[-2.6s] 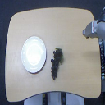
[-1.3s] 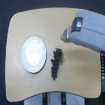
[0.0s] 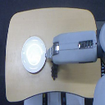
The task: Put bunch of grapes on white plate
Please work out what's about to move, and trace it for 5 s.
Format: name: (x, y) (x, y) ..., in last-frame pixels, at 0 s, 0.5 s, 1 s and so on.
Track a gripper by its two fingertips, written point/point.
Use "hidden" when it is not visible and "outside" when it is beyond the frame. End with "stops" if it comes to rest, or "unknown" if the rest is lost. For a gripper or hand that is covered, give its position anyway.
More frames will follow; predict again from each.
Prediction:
bunch of dark grapes: (57, 63) (56, 63) (56, 63) (56, 63) (56, 63) (56, 61) (54, 56) (49, 53) (37, 54) (29, 55) (28, 55)
robot gripper: (50, 58)/(63, 58) (51, 60)/(63, 60) (51, 61)/(62, 60) (53, 61)/(60, 60) (54, 60)/(58, 60) (54, 59)/(58, 58) (53, 54)/(56, 54) (47, 50)/(50, 50) (35, 51)/(39, 50) (27, 52)/(31, 52) (27, 52)/(30, 52)

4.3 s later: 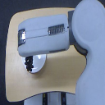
bunch of dark grapes: (30, 55) (28, 55) (30, 56) (31, 57) (31, 57) (32, 58) stops
robot gripper: (28, 52)/(32, 52) (27, 52)/(30, 52) (28, 53)/(32, 53) (29, 55)/(33, 54) (29, 55)/(34, 55) (28, 56)/(37, 55) (27, 55)/(39, 54) (26, 51)/(40, 50) (25, 45)/(39, 45) (27, 35)/(41, 35) (35, 30)/(50, 31)

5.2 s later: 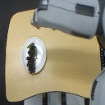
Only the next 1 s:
robot gripper: (39, 29)/(54, 30) (65, 27)/(81, 28) (82, 23)/(99, 24)

